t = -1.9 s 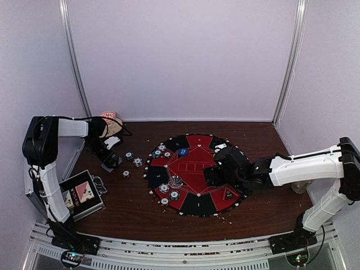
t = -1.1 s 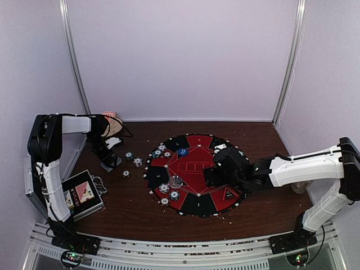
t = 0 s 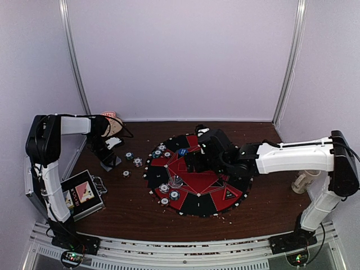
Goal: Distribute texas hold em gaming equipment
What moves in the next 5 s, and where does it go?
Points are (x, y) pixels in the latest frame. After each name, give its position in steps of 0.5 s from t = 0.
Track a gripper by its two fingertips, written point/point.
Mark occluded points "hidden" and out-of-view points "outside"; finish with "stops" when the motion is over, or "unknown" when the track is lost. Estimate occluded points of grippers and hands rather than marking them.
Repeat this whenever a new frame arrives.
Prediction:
deck of blue-backed cards: (111, 163) (110, 163) (116, 163) (123, 164) (127, 165) (127, 168) (129, 169) (131, 169) (134, 168) (138, 168) (139, 168)
blue-backed playing card: (111, 163) (110, 162) (116, 162) (123, 163) (127, 164) (127, 167) (129, 168) (131, 168) (134, 167) (138, 167) (139, 167)
robot's left gripper: (107, 160)/(114, 167) (107, 159)/(113, 166) (108, 153)/(114, 160) (120, 157)/(125, 165) (124, 162)/(127, 171) (124, 165)/(128, 173) (126, 166)/(130, 175) (126, 162)/(132, 178) (128, 163)/(133, 179) (135, 165)/(139, 182) (136, 166)/(140, 181)
robot's right gripper: (185, 159)/(207, 153) (154, 161)/(175, 157) (140, 160)/(158, 162) (137, 158)/(151, 163) (134, 159)/(145, 167) (132, 162)/(140, 169) (132, 164)/(136, 169) (134, 167)/(135, 168) (139, 167)/(140, 168) stops

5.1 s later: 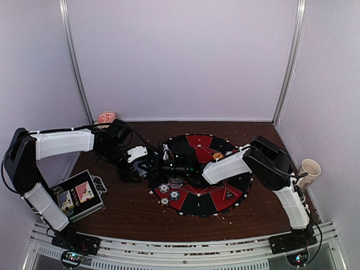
robot's left gripper: (136, 167)/(140, 182) (138, 169)/(142, 182) (141, 164)/(145, 179) (142, 164)/(146, 179) (141, 163)/(145, 180) (142, 164)/(146, 179) (142, 165)/(146, 179) (142, 167)/(146, 179) (142, 167)/(145, 179) (141, 171)/(144, 182) (141, 174)/(142, 185)
robot's right gripper: (139, 166)/(140, 167) (141, 165)/(142, 166) (142, 163)/(143, 164) (143, 164)/(144, 165) (144, 163)/(144, 165) (144, 162)/(145, 164) (144, 163)/(145, 164) (144, 165)/(145, 167) (144, 166)/(145, 168) (143, 167)/(147, 172) (137, 167)/(142, 172)

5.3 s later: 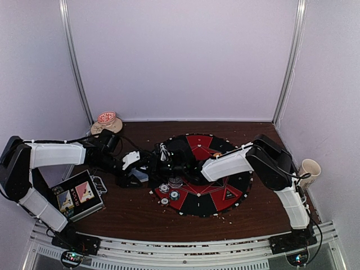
blue-backed playing card: (138, 173) (137, 176) (137, 176) (138, 175) (140, 174) (142, 173) (144, 172) (154, 166) (171, 154) (180, 146) (178, 138)
robot's right gripper: (137, 169)/(141, 173) (136, 171)/(141, 175) (137, 172)/(141, 175) (137, 174)/(143, 178) (141, 175)/(146, 178) (146, 174)/(149, 176) (150, 172)/(151, 173) (157, 167)/(157, 167) (181, 154)/(181, 154) (187, 147)/(187, 147) (181, 136)/(181, 136)

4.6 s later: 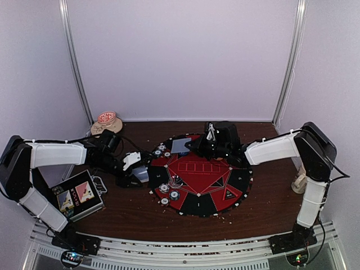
blue-backed playing card: (181, 145) (178, 139) stops
robot's right gripper: (187, 145)/(187, 145) (180, 136)/(180, 136) (179, 138)/(179, 138) (179, 136)/(183, 139) (181, 136)/(190, 142) (185, 132)/(197, 139) (154, 150)/(166, 154) (147, 163)/(157, 167) (140, 169)/(149, 173) (135, 172)/(143, 175) (141, 170)/(147, 172)

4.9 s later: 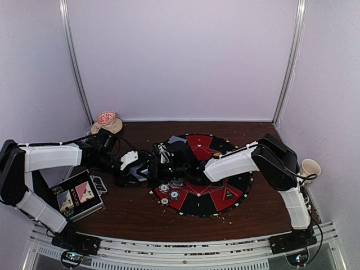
blue-backed playing card: (138, 172) (141, 172) (141, 171) (142, 171) (167, 158) (205, 137) (218, 139) (219, 142) stops
robot's right gripper: (139, 171)/(145, 173) (145, 169)/(150, 171) (144, 166)/(148, 168) (147, 168)/(147, 168) (170, 154)/(170, 154) (213, 132)/(213, 132) (221, 136)/(221, 136) (223, 138)/(225, 139) (226, 134)/(235, 139) (203, 128)/(215, 133) (156, 167)/(166, 169)

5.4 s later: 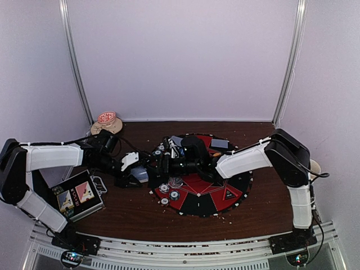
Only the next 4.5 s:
blue-backed playing card: (138, 172) (138, 172) (139, 172) (140, 172) (141, 172) (153, 164) (160, 161) (157, 169) (156, 174) (157, 176)
robot's right gripper: (145, 167)/(154, 169) (138, 173)/(147, 175) (139, 173)/(146, 174) (145, 171)/(149, 172) (147, 169)/(147, 169) (158, 161)/(158, 161) (166, 156)/(166, 156) (162, 167)/(162, 167) (160, 171)/(160, 171) (160, 174)/(162, 175)

